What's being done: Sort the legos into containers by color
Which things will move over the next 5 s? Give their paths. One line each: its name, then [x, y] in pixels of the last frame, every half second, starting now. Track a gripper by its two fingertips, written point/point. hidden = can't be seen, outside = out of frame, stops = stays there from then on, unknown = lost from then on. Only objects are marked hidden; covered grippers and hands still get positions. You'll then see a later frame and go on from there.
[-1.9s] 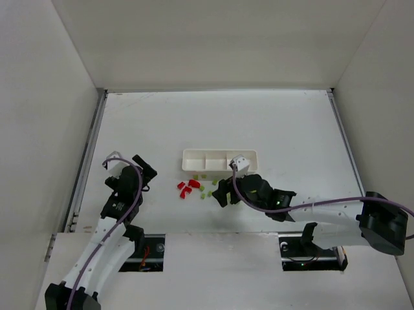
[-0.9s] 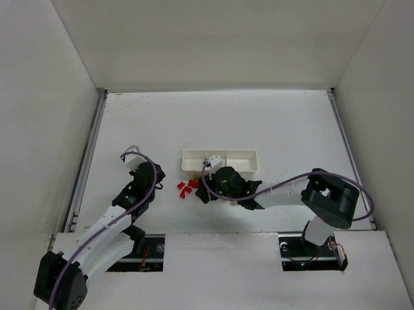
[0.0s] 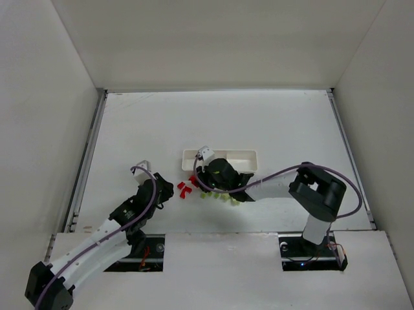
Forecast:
large red lego: [193, 180] [220, 166] [237, 158] [236, 164] [236, 164] [236, 164] hidden [236, 164] stops
small red lego: [183, 194] hidden hidden hidden hidden hidden [247, 166] [247, 166] [247, 166] [247, 166] hidden
robot's left gripper: [166, 186]/[171, 184] [175, 194]/[180, 193] [178, 195]/[185, 194] [181, 192]/[186, 191] [195, 172]/[200, 171] [238, 155]/[242, 155] [228, 158]/[236, 159] [177, 180]/[185, 178] [165, 186]/[174, 182] stops
robot's right gripper: [195, 181]/[196, 181] [222, 155]/[223, 155] [237, 158]/[239, 157] [235, 159]/[246, 158] [244, 155]/[256, 155] [259, 149]/[272, 153] [262, 150]/[270, 152] [210, 179]/[215, 175] [185, 201]/[192, 193] [187, 191]/[195, 185] [189, 188]/[191, 186]

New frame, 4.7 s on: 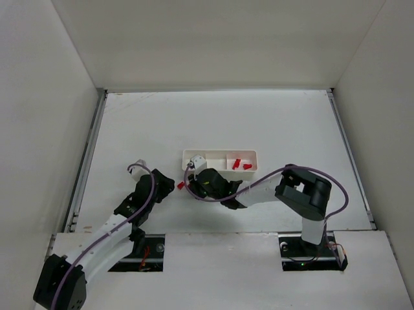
red wedge lego: [180, 186] hidden hidden hidden [210, 162] [238, 161] hidden hidden hidden [249, 165] [249, 165]
robot's left gripper: [164, 186]/[172, 180] [172, 188]/[182, 185] [175, 185]/[184, 183] [179, 184]/[184, 184] [211, 156]/[216, 155] [235, 159]/[240, 159] [225, 159]/[231, 159] [197, 189]/[205, 190] [199, 192]/[206, 192] [197, 190]/[199, 190] [194, 192]/[202, 193]
robot's right gripper: [190, 188]/[192, 186] [218, 160]/[221, 159] [234, 159]/[245, 158] [238, 158]/[250, 158] [250, 152]/[263, 154] [259, 150]/[270, 153] [259, 154]/[262, 155] [230, 170]/[236, 169] [216, 196]/[221, 193] [211, 203]/[220, 198] [212, 198]/[220, 194]

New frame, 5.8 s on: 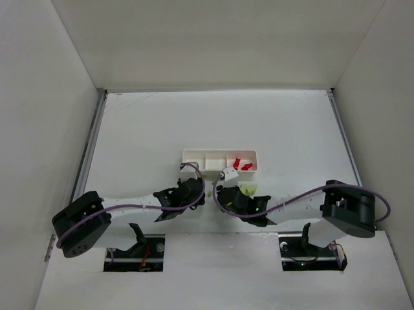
robot's left gripper: [197, 193]/[204, 194] [198, 193]/[204, 193] [193, 194]/[197, 194] [198, 172]/[202, 171] [211, 155]/[216, 155] [206, 153]/[213, 153] [182, 176]/[190, 175] [184, 185]/[194, 184] [194, 185]/[205, 184] [198, 185]/[206, 185] [199, 181]/[204, 181]
robot's right gripper: [218, 197]/[221, 196] [225, 174]/[229, 173] [214, 161]/[219, 160] [221, 157]/[226, 156] [223, 186]/[228, 185] [208, 198]/[218, 194] [205, 196]/[213, 192] [211, 191]/[214, 189] [219, 162]/[223, 162] [218, 161]/[225, 160] [218, 190]/[226, 188]

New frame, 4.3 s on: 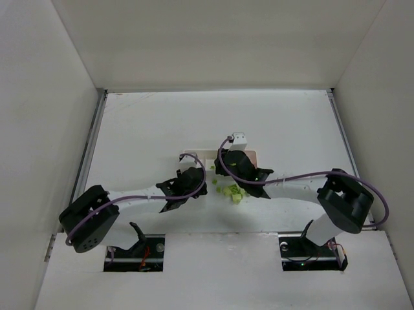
robot's left gripper: [195, 185]/[205, 185] [201, 185]/[205, 186] [205, 163]/[209, 163] [209, 155]/[218, 155] [195, 154]/[204, 153] [178, 179]/[185, 178] [194, 191]/[201, 191] [207, 199]/[216, 201] [221, 187]/[230, 188] [223, 181]/[229, 181] [226, 177]/[232, 177]
robot's right gripper: [215, 161]/[225, 160] [216, 181]/[223, 179] [216, 194]/[223, 192] [215, 199]/[223, 197] [214, 193]/[222, 191] [218, 188]/[220, 187] [217, 162]/[220, 162] [214, 158]/[223, 157] [238, 169]/[247, 169] [245, 176]/[253, 176] [250, 187]/[266, 190]

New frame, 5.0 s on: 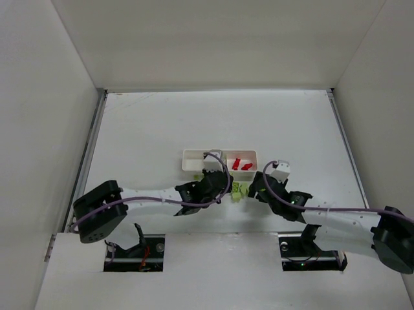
light green sloped lego: [250, 191] hidden hidden hidden [250, 193] hidden hidden hidden [195, 160] stops
robot's left gripper: [226, 177]/[232, 177] [205, 158]/[211, 158] [190, 158]/[196, 156] [188, 158]/[198, 156] [194, 167]/[204, 166] [194, 170]/[204, 169] [191, 173]/[201, 172] [184, 183]/[193, 182] [195, 191]/[205, 193] [229, 195]/[241, 199] [234, 193]/[243, 195]
robot's right gripper: [250, 187]/[266, 190] [246, 185]/[260, 189] [247, 185]/[258, 188] [250, 187]/[255, 188] [250, 182]/[257, 184] [248, 190]/[256, 191] [244, 176]/[249, 177] [195, 158]/[200, 158] [202, 156]/[213, 155] [235, 163]/[248, 164] [245, 165]/[258, 167]

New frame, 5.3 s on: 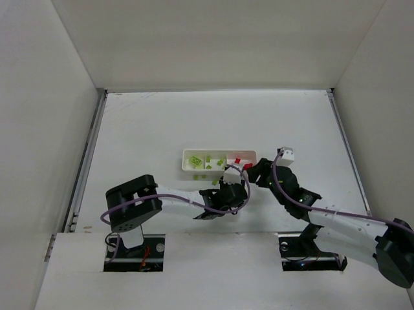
light green curved lego: hidden [241, 187] [241, 187] hidden hidden hidden hidden hidden [195, 158] stops
robot's left gripper: [235, 192]/[243, 194] [221, 184]/[229, 185] [192, 156]/[199, 154] [189, 159]/[197, 158] [186, 158]/[195, 156] [179, 150]/[190, 147] [171, 162]/[179, 159] [198, 176]/[208, 177] [230, 181]/[242, 185] [234, 181]/[244, 185] [231, 179]/[243, 183]
robot's right gripper: [247, 168]/[259, 170] [242, 184]/[252, 184] [238, 189]/[248, 189] [242, 188]/[246, 188] [241, 179]/[245, 179] [212, 165]/[216, 165] [195, 164]/[203, 163] [222, 156]/[231, 156] [245, 157]/[258, 159] [252, 157]/[265, 160] [251, 159]/[263, 162]

